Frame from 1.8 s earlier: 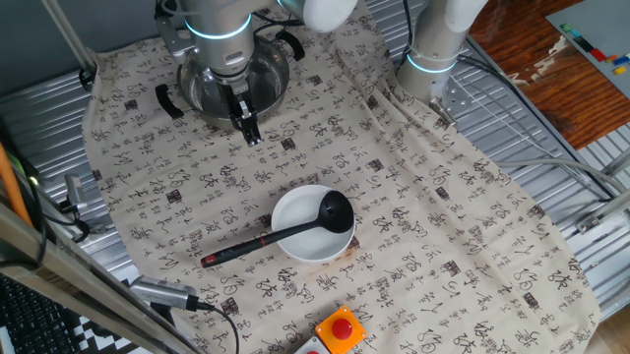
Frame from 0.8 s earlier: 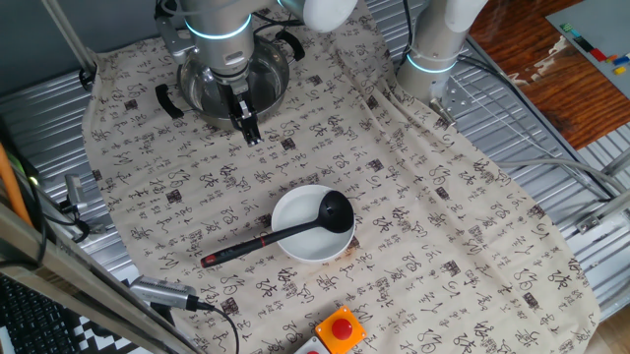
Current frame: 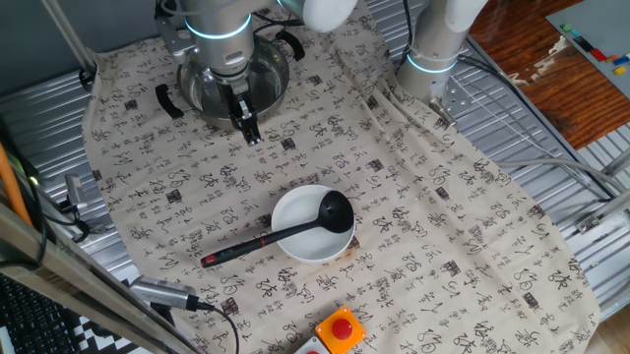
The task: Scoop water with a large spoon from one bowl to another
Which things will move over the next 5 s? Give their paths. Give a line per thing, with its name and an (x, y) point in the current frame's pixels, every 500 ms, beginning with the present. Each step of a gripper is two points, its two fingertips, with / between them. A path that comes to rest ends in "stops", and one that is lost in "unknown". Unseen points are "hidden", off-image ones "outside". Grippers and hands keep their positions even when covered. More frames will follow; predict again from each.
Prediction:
gripper: (252, 144)/(234, 111) (249, 139)/(238, 120) (245, 133)/(242, 129) (243, 131)/(243, 131) (243, 131)/(243, 131) (244, 131)/(244, 131) (245, 130)/(245, 130) (245, 130)/(245, 130) (244, 145)/(244, 145) (248, 174)/(248, 174) (249, 178)/(249, 178)

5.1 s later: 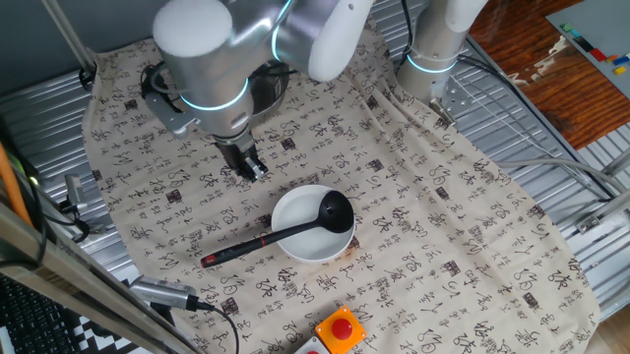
gripper: (249, 178)/(249, 178) (251, 187)/(250, 186) (263, 217)/(253, 206) (267, 223)/(253, 204) (263, 223)/(253, 209) (257, 254)/(244, 233) (258, 254)/(245, 232) (258, 252)/(245, 230) (256, 253)/(241, 232) (254, 256)/(239, 236) (253, 256)/(240, 238)

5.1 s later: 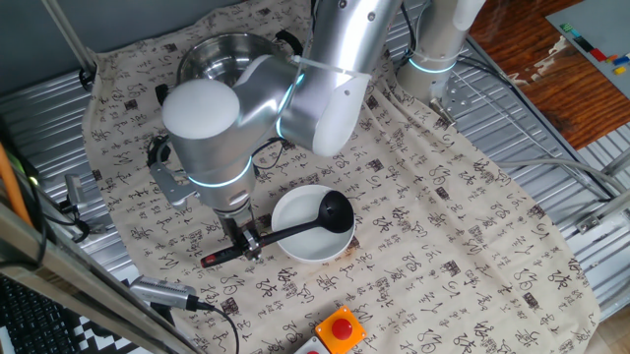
black ladle with red-tipped handle: (285, 230) (285, 230) (283, 225) (282, 225) (278, 231) (276, 237) stops
gripper: (252, 255)/(241, 240) (251, 257)/(241, 244) (250, 253)/(245, 246) (248, 252)/(243, 245) (245, 254)/(239, 247) (245, 256)/(240, 249) stops

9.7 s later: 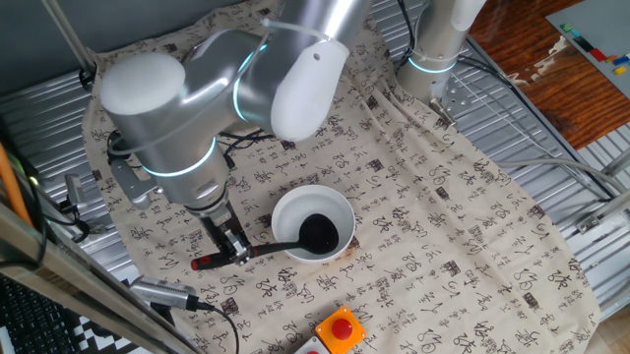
black ladle with red-tipped handle: (274, 244) (276, 240) (278, 237) (276, 237) (276, 236) (277, 236) (279, 238) (281, 239) (283, 236) (285, 231) (287, 227)
gripper: (243, 259)/(237, 252) (245, 255)/(239, 248) (249, 249)/(243, 242) (248, 250)/(242, 243) (248, 250)/(241, 243) (248, 248)/(242, 241) (253, 243)/(247, 236) (254, 241)/(248, 234) (257, 235)/(250, 227) (259, 229)/(253, 222) (261, 227)/(254, 220)

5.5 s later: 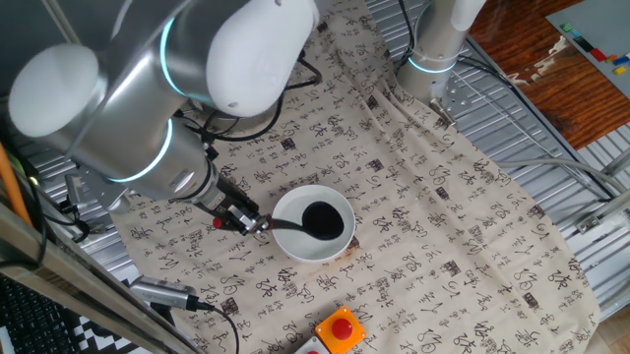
black ladle with red-tipped handle: (288, 223) (287, 221) (286, 219) (286, 220) (286, 221) (286, 221) (286, 222) (285, 222) (284, 221) (283, 213) (282, 205)
gripper: (262, 224)/(255, 217) (261, 220)/(254, 213) (259, 221)/(252, 214) (260, 220)/(253, 213) (259, 221)/(252, 214) (259, 221)/(253, 213) (259, 221)/(253, 213) (258, 222)/(252, 214) (259, 221)/(252, 213) (257, 214)/(251, 207) (255, 199)/(248, 192)

